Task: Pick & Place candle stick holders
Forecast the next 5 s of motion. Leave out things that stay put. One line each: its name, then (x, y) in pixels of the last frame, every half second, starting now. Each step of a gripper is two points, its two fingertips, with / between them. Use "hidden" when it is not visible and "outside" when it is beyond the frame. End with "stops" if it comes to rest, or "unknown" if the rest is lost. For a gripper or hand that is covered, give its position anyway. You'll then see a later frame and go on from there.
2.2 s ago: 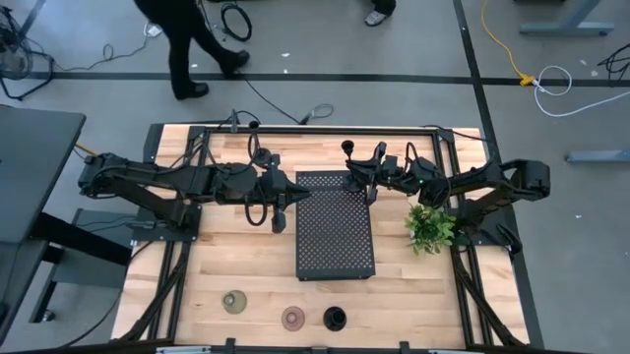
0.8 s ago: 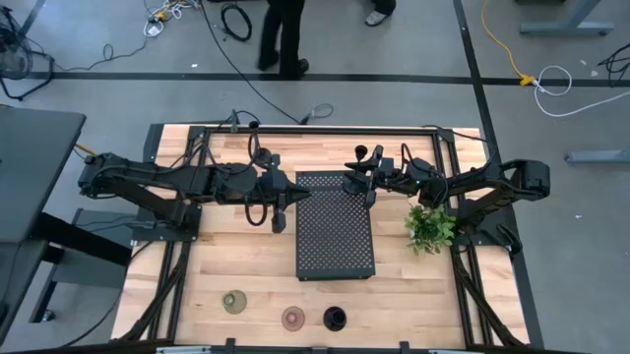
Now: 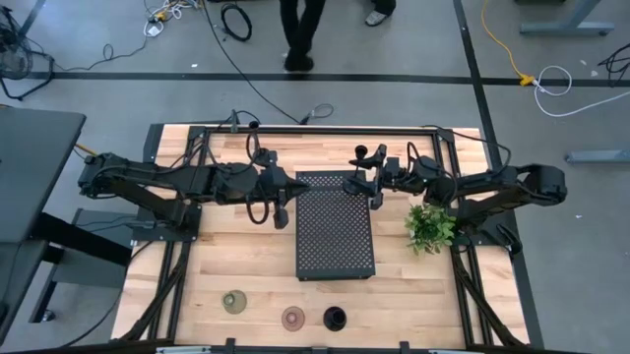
robot's left gripper: (309, 185)/(310, 187) (290, 163)/(291, 164) (260, 151)/(261, 153) (239, 157)/(241, 157) (245, 146)/(246, 146) (244, 140)/(251, 144) (249, 138)/(258, 142) (254, 134)/(262, 138) (265, 132)/(269, 134) (267, 134)/(267, 134) (271, 135)/(271, 135)
robot's right gripper: (347, 178)/(349, 162) (354, 178)/(357, 162) (360, 178)/(363, 162) stops

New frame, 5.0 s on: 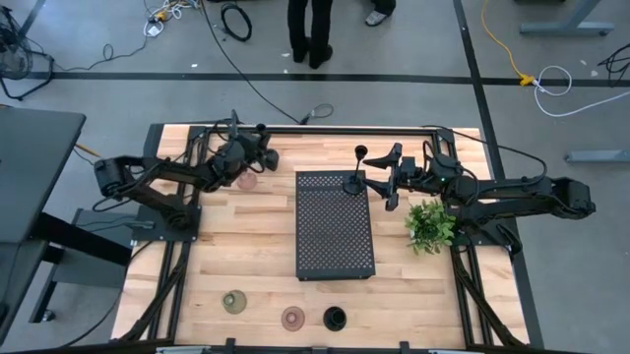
black metal candlestick holder: (265, 146) (267, 152) (270, 168) (277, 182) (302, 184) (320, 176) (326, 172) (330, 173) stops
robot's left gripper: (271, 135)/(271, 135) (271, 140)/(271, 140) (269, 154)/(269, 154) (282, 173)/(282, 173) (314, 176)/(314, 176) (333, 169)/(333, 169) (337, 164)/(337, 164) (340, 165)/(340, 165) stops

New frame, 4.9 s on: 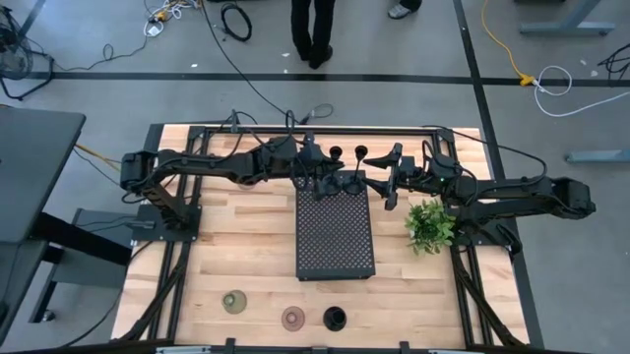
robot's left gripper: (344, 164)/(344, 164) (344, 163)/(344, 165) (342, 160)/(344, 166) (340, 155)/(344, 169) (328, 154)/(332, 169) (305, 176)/(306, 192) (296, 223)/(290, 240) (289, 257)/(283, 276) (299, 291)/(294, 309) (315, 308)/(311, 326) (329, 305)/(325, 323)

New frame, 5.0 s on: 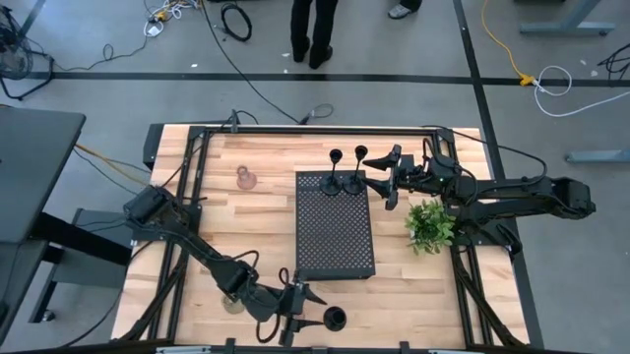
black metal candlestick holder: (335, 319) (335, 319) (335, 319) (335, 319) (333, 322) (337, 325) (340, 316) (332, 287) (313, 244) (294, 200) (288, 178)
robot's left gripper: (328, 305)/(324, 323) (338, 307)/(335, 324) (342, 313)/(337, 329) (342, 315)/(339, 325) (341, 319)/(341, 319) (343, 318)/(343, 318) (352, 319)/(352, 319) (340, 286)/(340, 287) (327, 233)/(327, 233) (308, 189)/(308, 190) (284, 168)/(284, 168)

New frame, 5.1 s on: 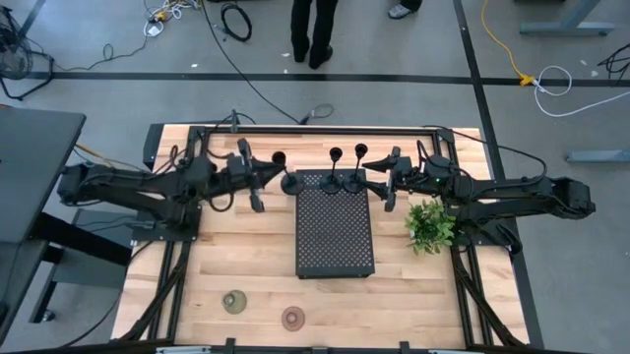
black metal candlestick holder: (287, 174) (297, 167) (305, 169) stops
robot's left gripper: (285, 164)/(285, 164) (297, 156)/(297, 156) (305, 157)/(305, 157) (304, 156)/(305, 156) (307, 156)/(308, 157) (307, 154)/(307, 156) (306, 153)/(308, 160) (305, 151)/(308, 166) (284, 150)/(290, 164) (258, 157)/(265, 170) (243, 170)/(250, 179)

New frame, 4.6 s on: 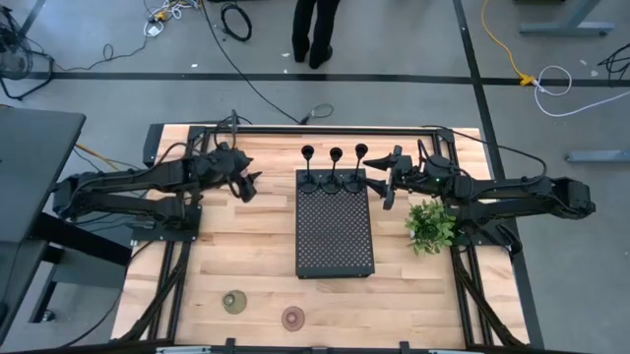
pink glass candlestick holder: (246, 178) (246, 178) (246, 178) (247, 178) (248, 177) (248, 177) (248, 177) (249, 177) (252, 178) (260, 186) (274, 208)
robot's left gripper: (254, 160)/(262, 172) (241, 173)/(249, 182) (234, 172)/(243, 179) (238, 171)/(247, 178) (238, 165)/(249, 175) (241, 163)/(253, 172) (240, 164)/(251, 173) (245, 166)/(253, 171) (250, 173)/(256, 179) (261, 174)/(266, 182) (273, 195)/(276, 205)

